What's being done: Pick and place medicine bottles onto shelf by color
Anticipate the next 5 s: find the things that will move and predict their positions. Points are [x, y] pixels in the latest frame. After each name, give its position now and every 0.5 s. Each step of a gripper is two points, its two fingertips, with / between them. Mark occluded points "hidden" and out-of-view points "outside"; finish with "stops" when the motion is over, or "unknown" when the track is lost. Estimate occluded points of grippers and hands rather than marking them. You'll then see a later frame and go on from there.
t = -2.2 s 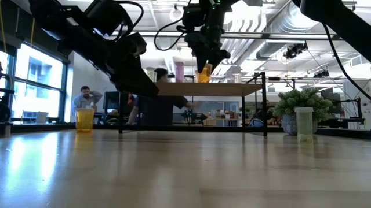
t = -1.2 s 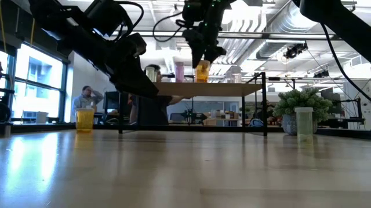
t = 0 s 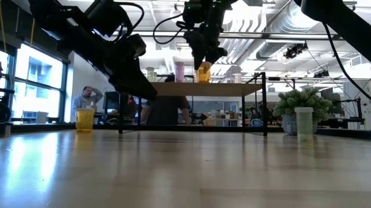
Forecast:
robot's right gripper: [197, 70]/[205, 73] [196, 70]/[204, 73] [196, 70]/[203, 73] [196, 70]/[204, 73] [195, 70]/[202, 73] [194, 70]/[202, 73] [195, 70]/[205, 74] [194, 69]/[204, 73] [198, 57]/[206, 62] [200, 47]/[203, 55] [200, 54]/[204, 62]

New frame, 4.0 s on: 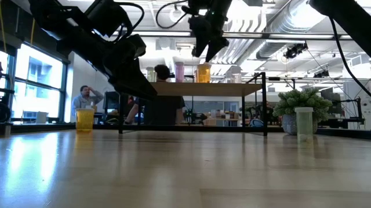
robot's left gripper: [155, 99]/[156, 95] [155, 99]/[157, 95] [155, 99]/[157, 95] [155, 99]/[157, 95] [151, 91]/[152, 86] [138, 75]/[139, 67] stops
robot's right gripper: [198, 57]/[206, 62] [200, 47]/[203, 55] [200, 54]/[204, 62] [201, 64]/[206, 69] [207, 54]/[211, 62] [213, 24]/[213, 37] [238, 40]/[237, 49] [300, 40]/[298, 53] outside outside outside

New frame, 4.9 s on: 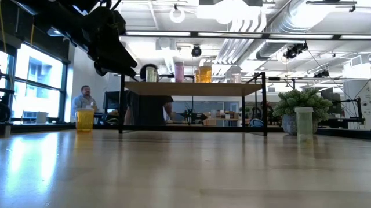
clear medicine bottle: hidden hidden hidden hidden hidden hidden [244, 51] [242, 56] [239, 63] [237, 71] [237, 73]
robot's right gripper: outside outside outside outside outside [267, 47]/[269, 55] [239, 36]/[242, 40] [243, 40]/[247, 44] [235, 58]/[240, 60] [233, 69]/[237, 70] [234, 70]/[240, 72]

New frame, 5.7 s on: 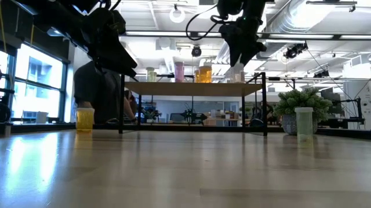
robot's left gripper: [136, 75]/[136, 67] [136, 75]/[136, 67] [129, 82]/[130, 77] [108, 82]/[112, 78] [103, 75]/[109, 73] [94, 76]/[102, 76] [84, 83]/[96, 81] [79, 93]/[95, 92] [78, 101]/[95, 103] [74, 109]/[93, 113] [78, 115]/[94, 119]
robot's right gripper: [232, 67]/[240, 70] [232, 54]/[238, 57] [251, 50]/[255, 53] [264, 53]/[269, 57] [267, 56]/[272, 60] stops

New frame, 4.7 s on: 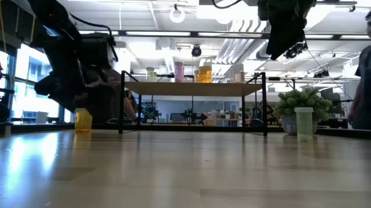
amber medicine bottle: [83, 120] [85, 119] [87, 117] [100, 116] [112, 115] [125, 113] [121, 117] [119, 119] stops
robot's left gripper: [76, 112]/[94, 116] [79, 116]/[92, 120] [84, 114]/[93, 116] [97, 106]/[105, 106] [122, 104]/[128, 101] [125, 113]/[130, 110] [122, 115]/[124, 115] [120, 117]/[122, 117] [118, 119]/[120, 118] [108, 127]/[107, 124] [94, 133]/[90, 132]

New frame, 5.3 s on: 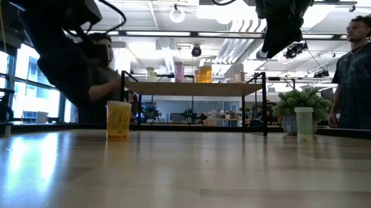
robot's left gripper: [94, 118]/[92, 116] [105, 88]/[107, 81] [110, 100]/[114, 94] [112, 109]/[116, 105] [111, 111]/[115, 107] [111, 105]/[114, 99] [105, 96]/[106, 90] [97, 90]/[96, 83] [89, 100]/[89, 94] [86, 105]/[87, 99] [91, 101]/[92, 94]
robot's right gripper: [263, 53]/[268, 58] [263, 53]/[268, 58] [263, 53]/[267, 58] [263, 53]/[267, 58] [263, 53]/[267, 58] [261, 52]/[266, 57] [245, 40]/[248, 50] [213, 39]/[215, 52] [195, 48]/[196, 59] [171, 71]/[172, 78] [148, 89]/[152, 94]

